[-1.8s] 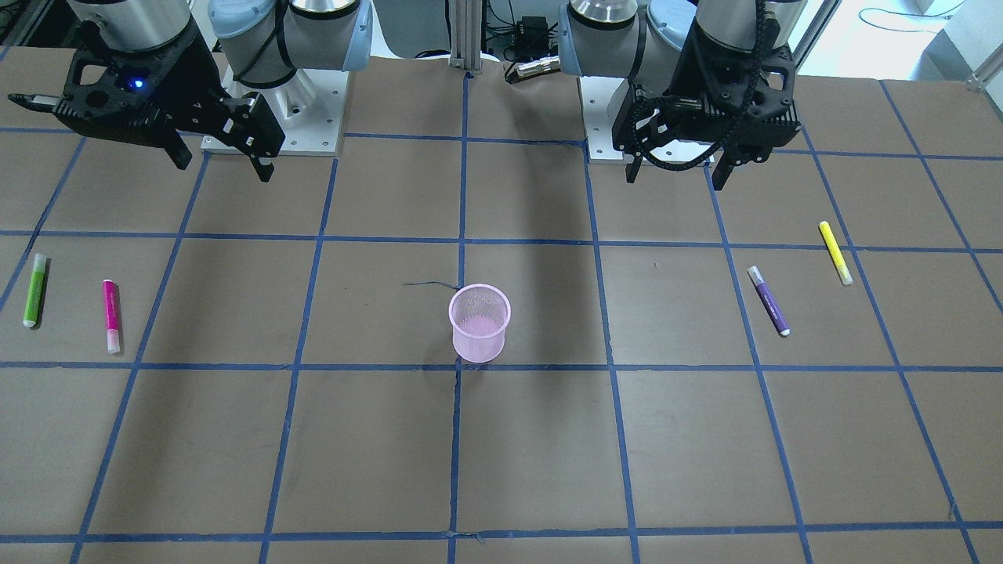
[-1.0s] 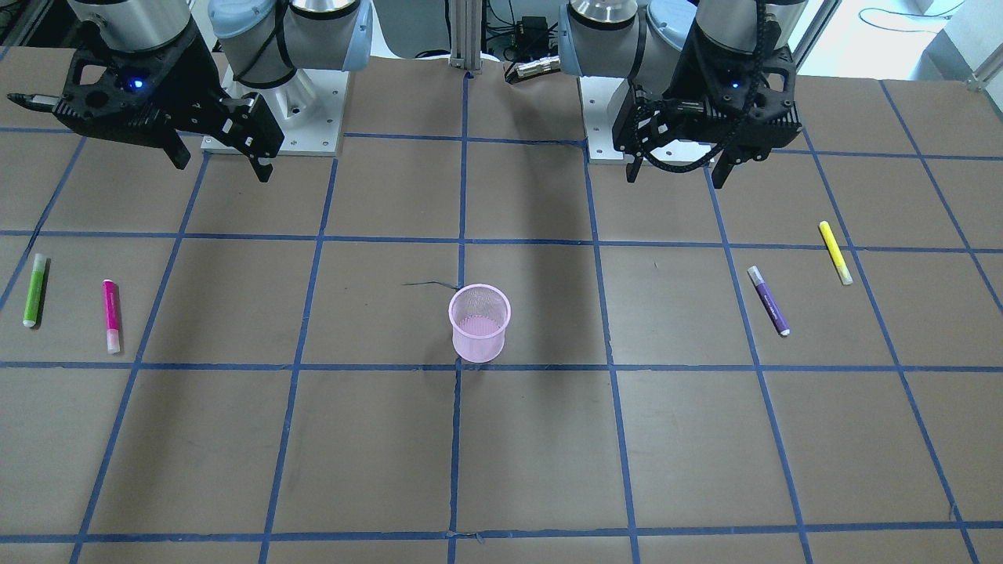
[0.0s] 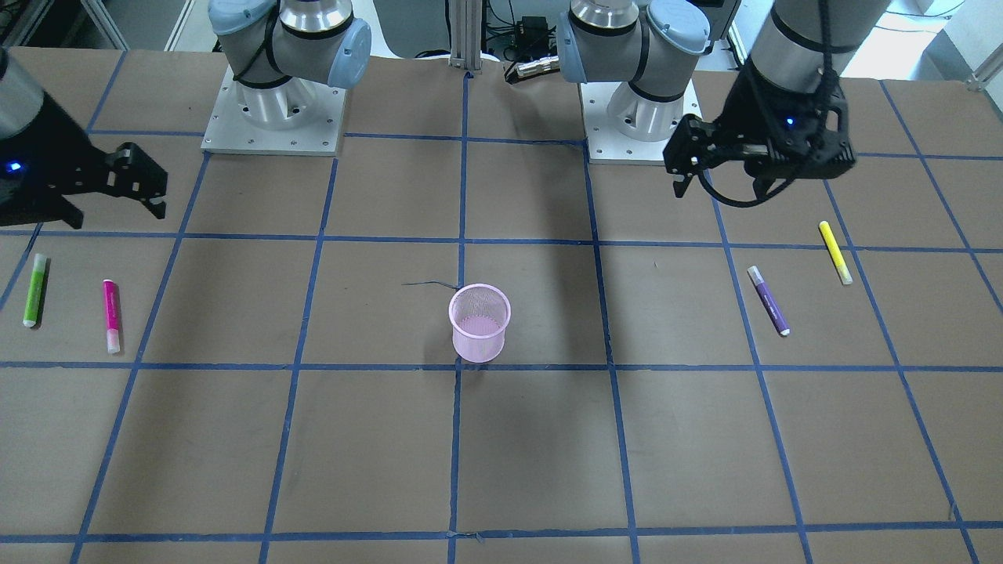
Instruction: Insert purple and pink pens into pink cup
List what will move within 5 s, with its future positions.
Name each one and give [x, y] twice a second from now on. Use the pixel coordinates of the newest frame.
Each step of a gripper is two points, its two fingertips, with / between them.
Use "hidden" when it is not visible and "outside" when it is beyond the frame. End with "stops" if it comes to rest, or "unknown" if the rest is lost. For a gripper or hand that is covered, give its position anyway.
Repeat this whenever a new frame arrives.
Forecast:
pink pen: [111, 315] [111, 315] [111, 315] [111, 315] [111, 315] [111, 315] [111, 315] [108, 310] [100, 298] [92, 286] [214, 285]
purple pen: [768, 301] [768, 301] [768, 301] [768, 301] [768, 301] [768, 301] [768, 301] [767, 300] [765, 299] [763, 298] [749, 293]
robot's left gripper: [749, 193]/[676, 192] [812, 247]/[757, 257] [822, 291]/[774, 302] [809, 300]/[764, 309] [801, 303]/[758, 312] [794, 307]/[757, 315] [787, 309]/[756, 316] [775, 312]/[767, 314] [790, 314]/[782, 316] [774, 310]/[766, 313] [756, 303]/[748, 306]
robot's right gripper: [163, 214]/[86, 223] [64, 247]/outside [76, 282]/[15, 319] [101, 277]/[46, 313] [121, 279]/[70, 311] [127, 281]/[84, 309] [131, 283]/[95, 307] [122, 290]/[108, 299] [88, 279]/[77, 285] [71, 261]/[59, 268] [172, 258]/[162, 267]

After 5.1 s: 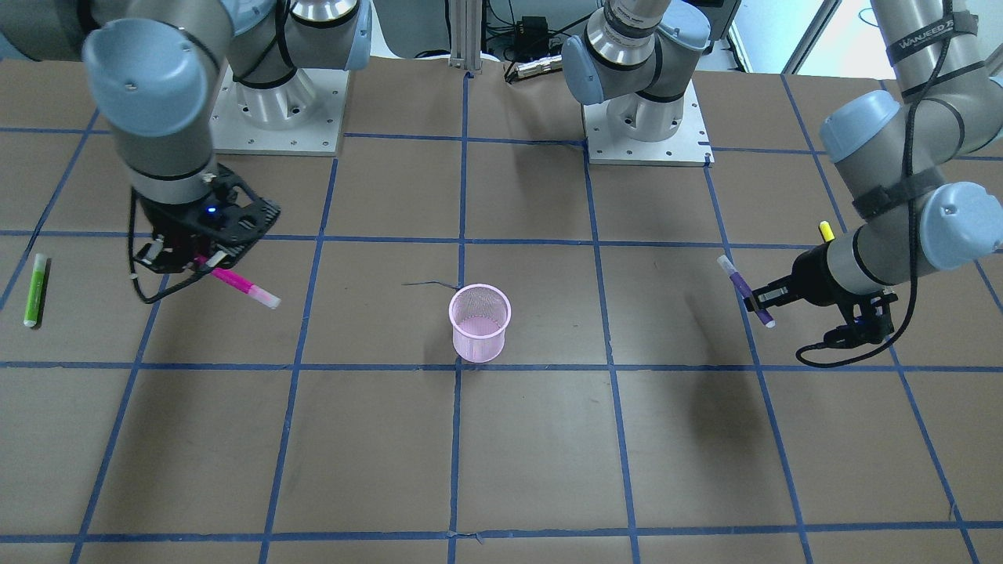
pink pen: [243, 285] [320, 279] [397, 274] [439, 275] [451, 285] [464, 300] [475, 312] stops
purple pen: [746, 291] [741, 291] [736, 291] [733, 292] [733, 293] [731, 292] [717, 292] [652, 295] [587, 297] [531, 300] [523, 303]
robot's left gripper: [755, 303]/[746, 306] [744, 303]/[736, 305] [742, 303]/[734, 306] [742, 303]/[734, 306] [743, 304]/[734, 307] [742, 304]/[734, 306] [738, 303]/[730, 306] [712, 306]/[702, 308] [618, 312]/[606, 314] [528, 304]/[514, 305] [512, 309]/[499, 309]
robot's right gripper: [201, 258]/[192, 267] [324, 248]/[318, 257] [394, 250]/[390, 258] [417, 260]/[414, 268] [431, 264]/[428, 272] [438, 264]/[435, 275] [436, 248]/[422, 286] [341, 247]/[289, 292] [256, 231]/[178, 262] [273, 211]/[196, 225] [260, 202]/[180, 206]

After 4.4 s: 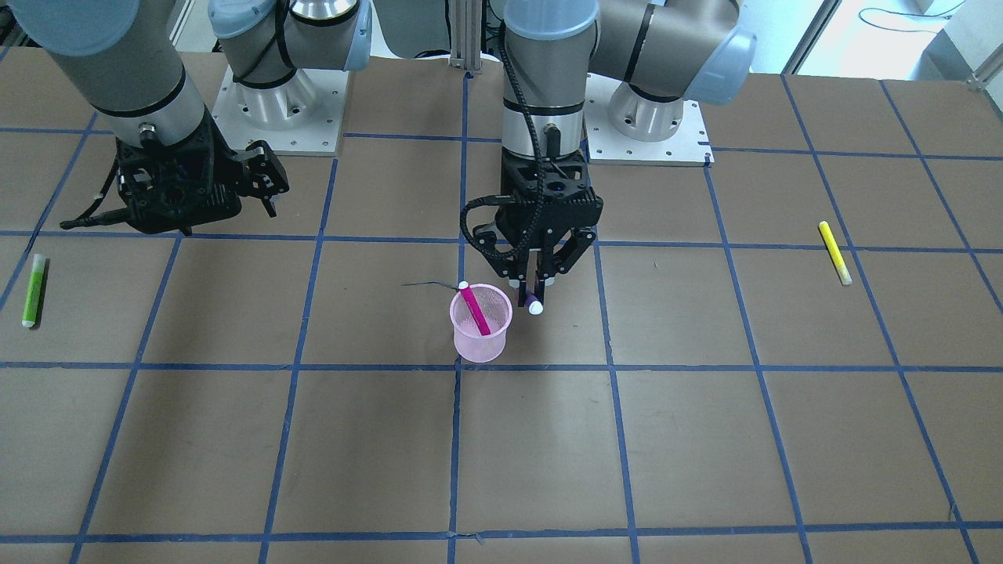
purple pen: [533, 299] [525, 302] [516, 305] [508, 309] [502, 315] [492, 320] [482, 324] stops
robot's left gripper: [540, 304]/[526, 305] [512, 308]/[499, 308] [510, 316]/[498, 316] [510, 317]/[498, 317] [507, 323]/[496, 324] [501, 324]/[490, 324] [509, 323]/[481, 324] [537, 327]/[485, 330] [637, 320]/[570, 328] [698, 255]/[625, 259] [718, 207]/[640, 203]
robot's right gripper: [271, 213]/[194, 231] [263, 204]/[184, 209] [259, 194]/[178, 195] [262, 193]/[181, 193] [262, 193]/[182, 193] [262, 192]/[182, 191] [260, 187]/[179, 186] [267, 186]/[186, 185] stops

